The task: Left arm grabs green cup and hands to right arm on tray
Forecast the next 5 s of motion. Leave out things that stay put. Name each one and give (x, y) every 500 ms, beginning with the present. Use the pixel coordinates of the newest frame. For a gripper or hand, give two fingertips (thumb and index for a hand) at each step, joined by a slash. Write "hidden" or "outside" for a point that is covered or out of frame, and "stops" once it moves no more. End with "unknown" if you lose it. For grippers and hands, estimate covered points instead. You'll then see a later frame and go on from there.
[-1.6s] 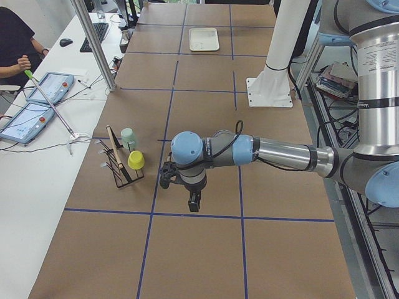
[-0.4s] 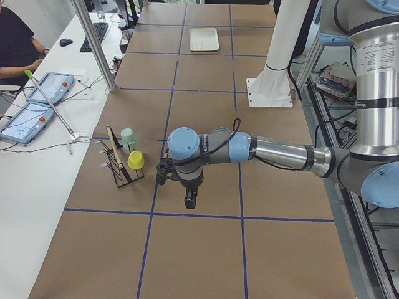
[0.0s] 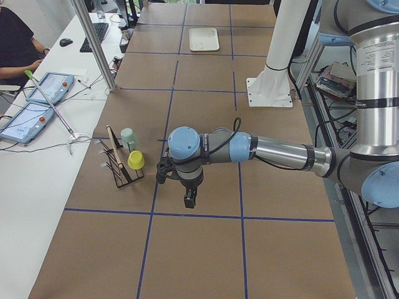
robot's left gripper: (193, 204)/(197, 181) (193, 201)/(197, 178) (181, 175)/(186, 154) (159, 137)/(164, 119) (136, 128)/(140, 114) (124, 134)/(127, 120) (126, 136)/(128, 123) (129, 138)/(132, 125) (130, 140)/(132, 128) (129, 141)/(131, 129) (127, 142)/(130, 130)

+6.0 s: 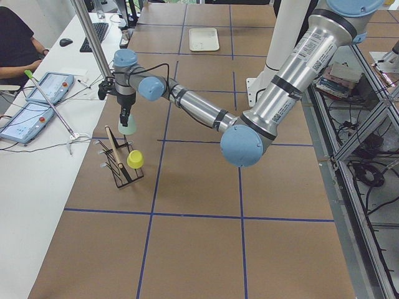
pale green cup: (127, 125) (149, 105) (172, 85) (187, 69) (200, 53) (202, 48) (203, 43) (206, 37) (210, 32) (215, 27) (217, 25)
robot's left gripper: (126, 125)/(128, 116) (140, 106)/(142, 97) (172, 88)/(172, 78) (195, 71)/(193, 60) (203, 59)/(200, 47) (203, 52)/(200, 41) (204, 50)/(201, 39) (206, 47)/(202, 36) (212, 41)/(208, 31) (218, 37)/(213, 26) (221, 35)/(216, 24)
robot's right gripper: (215, 4)/outside (213, 5)/(211, 2) (206, 5)/(202, 3) (199, 6)/(194, 5) (194, 7)/(191, 6) (191, 1)/(189, 2) (190, 2)/(191, 8) (199, 9)/(200, 20) (210, 8)/(211, 23) (213, 7)/(214, 23) (215, 8)/(216, 24)

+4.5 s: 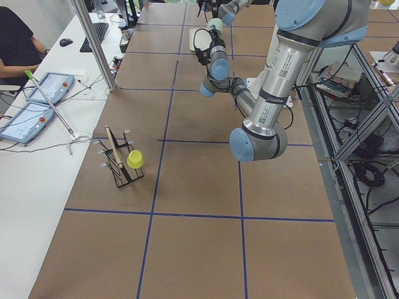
pale green cup: (214, 27) (217, 25) (219, 24) (220, 24) (220, 24) (220, 24) (213, 19) (207, 16) (202, 17) (202, 22) (201, 27)
human hand on the left: (40, 64)/(42, 67) (40, 64)/(42, 67) (40, 63)/(42, 66) (41, 60)/(45, 62) (39, 51)/(41, 51) (27, 31)/(25, 26) (25, 26)/(23, 20) (29, 24)/(28, 20) (40, 26)/(45, 29) (50, 30)/(55, 33) (58, 35)/(64, 37)
robot's left gripper: (218, 37)/(213, 27) (221, 35)/(216, 25) (221, 34)/(217, 24) (222, 34)/(217, 24) (222, 34)/(217, 23) (222, 37)/(215, 22) (217, 43)/(211, 28) (197, 60)/(192, 44) (186, 85)/(184, 69) (190, 93)/(188, 79) (191, 100)/(190, 87)
robot's right gripper: (213, 7)/(214, 23) (215, 8)/(216, 24) (218, 9)/(218, 25) (219, 15)/(219, 22) (221, 20)/(221, 21) (221, 19)/(221, 20) (216, 14)/(216, 14) (204, 11)/(204, 11) (202, 15)/(202, 15) (202, 25)/(202, 24) (201, 30)/(201, 29)

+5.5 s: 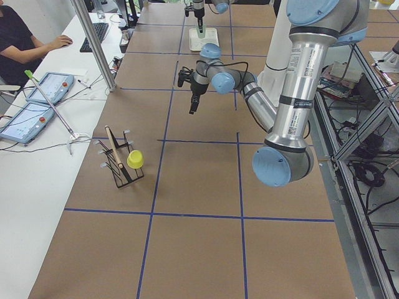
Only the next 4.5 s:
human hand on the left: (67, 39)/(72, 41) (67, 39)/(73, 41) (67, 39)/(73, 41) (68, 38)/(74, 41) (75, 35)/(83, 36) (81, 33)/(92, 31) (85, 30)/(95, 27) (78, 31)/(85, 28) (71, 36)/(78, 36) (67, 40)/(73, 42)
robot's left gripper: (191, 114)/(193, 101) (189, 129)/(195, 116) (181, 159)/(189, 142) (177, 199)/(185, 179) (187, 209)/(193, 187) (192, 207)/(196, 185) (192, 210)/(197, 188) stops
robot's right gripper: (202, 33)/(202, 32) (200, 31)/(200, 28) (197, 13)/(198, 8) (209, 4)/outside (215, 3)/outside stops

